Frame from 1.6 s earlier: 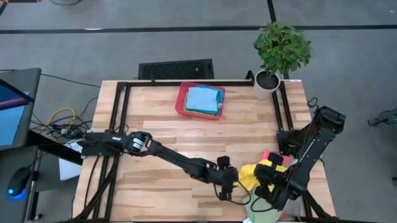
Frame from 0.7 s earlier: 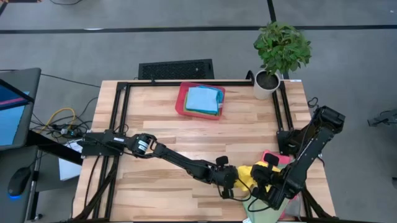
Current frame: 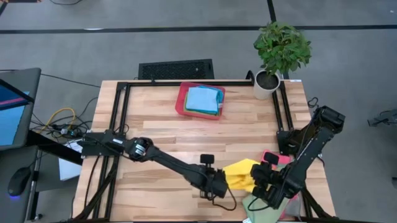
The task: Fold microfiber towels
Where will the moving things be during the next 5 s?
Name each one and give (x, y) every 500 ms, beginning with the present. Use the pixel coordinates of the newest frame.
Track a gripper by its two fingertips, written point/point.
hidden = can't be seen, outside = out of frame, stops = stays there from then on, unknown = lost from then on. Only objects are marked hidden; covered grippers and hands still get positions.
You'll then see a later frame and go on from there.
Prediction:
yellow microfiber towel: (243, 175) (240, 175) (238, 175) (238, 175) (234, 175) (227, 172) (213, 150) (207, 118) (202, 140) (198, 158) (196, 158)
robot's left gripper: (210, 174)/(210, 174) (201, 173)/(201, 173) (200, 173)/(200, 173) (201, 173)/(201, 173) (201, 173)/(201, 173) (195, 163)/(195, 163) (183, 131)/(183, 131) (164, 107)/(164, 107) (164, 148)/(164, 148) (164, 169)/(164, 169) (158, 165)/(158, 165)
robot's right gripper: (253, 176)/(255, 168) (254, 178)/(256, 168) (268, 181)/(270, 171) (270, 176)/(271, 168) (268, 174)/(268, 173) (256, 161)/(256, 161) (246, 136)/(246, 136) (245, 113)/(245, 113) (242, 148)/(242, 148) (242, 172)/(242, 172) (233, 158)/(234, 158)

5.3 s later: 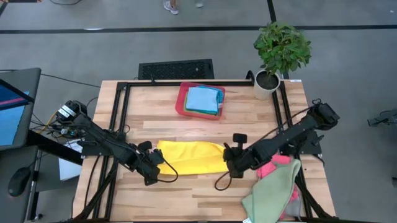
yellow microfiber towel: (195, 158) (196, 147) (197, 135) (197, 124) (198, 127) (199, 131) (199, 141) (199, 155) (198, 160) (198, 157) (198, 155)
robot's left gripper: (156, 165)/(156, 165) (156, 161)/(156, 161) (159, 154)/(159, 154) (154, 111)/(154, 111) (154, 97)/(154, 97) (157, 117)/(157, 117) (164, 172)/(164, 172) (164, 189)/(164, 189) (160, 169)/(160, 169) (162, 157)/(162, 157) (162, 153)/(162, 153)
robot's right gripper: (228, 154)/(228, 154) (228, 156)/(228, 156) (237, 152)/(237, 151) (238, 114)/(238, 114) (243, 102)/(243, 102) (243, 119)/(243, 119) (244, 167)/(244, 166) (240, 179)/(240, 179) (240, 154)/(240, 154) (240, 147)/(240, 147) (237, 143)/(237, 143)

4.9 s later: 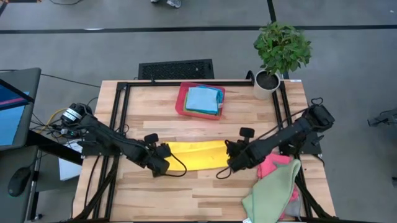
robot's left gripper: (162, 155)/(162, 155) (160, 150)/(160, 150) (161, 150)/(161, 150) (160, 147)/(160, 148) (160, 143)/(162, 149) (166, 139)/(170, 146) (172, 158)/(175, 163) (171, 161)/(173, 166) (175, 160)/(177, 163) (177, 166)/(178, 168) (179, 169)/(179, 170)
robot's right gripper: (237, 144)/(237, 144) (236, 142)/(236, 142) (236, 143)/(236, 143) (237, 145)/(238, 144) (236, 143)/(237, 140) (224, 149)/(227, 143) (230, 158)/(233, 154) (234, 160)/(236, 156) (223, 160)/(225, 155) (223, 162)/(225, 158) (220, 160)/(222, 156)

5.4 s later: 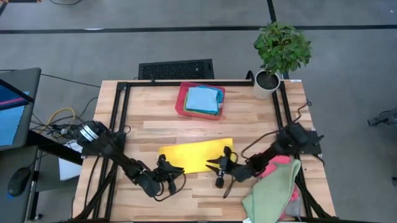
robot's left gripper: (184, 169)/(184, 171) (183, 170)/(184, 172) (184, 168)/(185, 170) (183, 170)/(184, 172) (182, 159)/(183, 161) (171, 148)/(172, 149) (175, 148)/(176, 149) (175, 153)/(176, 154) (178, 154)/(179, 155) (172, 155)/(174, 159) (172, 158)/(174, 162)
robot's right gripper: (206, 166)/(207, 161) (205, 168)/(206, 164) (196, 172)/(197, 167) (195, 173)/(196, 168) (200, 157)/(201, 152) (213, 143)/(215, 140) (215, 143)/(217, 139) (222, 143)/(224, 140) (218, 144)/(221, 141) (215, 148)/(217, 145) (213, 154)/(215, 150)

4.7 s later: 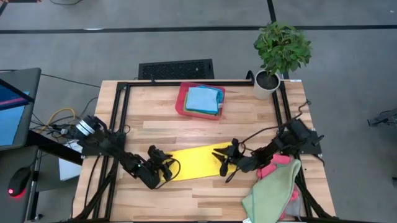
robot's left gripper: (172, 156)/(174, 159) (171, 161)/(173, 165) (170, 167)/(171, 172) (172, 173)/(173, 178) (172, 174)/(173, 179) (173, 180)/(175, 185) (170, 180)/(172, 185) (171, 177)/(173, 181) (172, 178)/(173, 183) (169, 190)/(169, 198) (172, 186)/(173, 195)
robot's right gripper: (212, 153)/(214, 149) (215, 153)/(217, 149) (215, 153)/(217, 149) (215, 152)/(217, 149) (215, 152)/(217, 149) (215, 152)/(217, 149) (213, 153)/(215, 149) (223, 168)/(225, 164) (220, 168)/(221, 163) (222, 177)/(223, 168) (241, 173)/(242, 164)

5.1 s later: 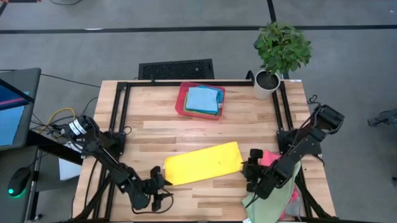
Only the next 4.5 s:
robot's left gripper: (173, 185)/(173, 194) (176, 178)/(178, 186) (176, 176)/(178, 185) (183, 170)/(186, 179) (190, 166)/(192, 174) (187, 177)/(189, 185) (180, 174)/(181, 177) (175, 171)/(176, 172) (175, 171)/(176, 175) (179, 170)/(180, 174)
robot's right gripper: (241, 171)/(242, 163) (241, 167)/(243, 161) (244, 168)/(245, 164) (242, 174)/(242, 169) (242, 167)/(244, 162) (238, 169)/(239, 165) (233, 174)/(234, 170) (232, 179)/(233, 172) stops

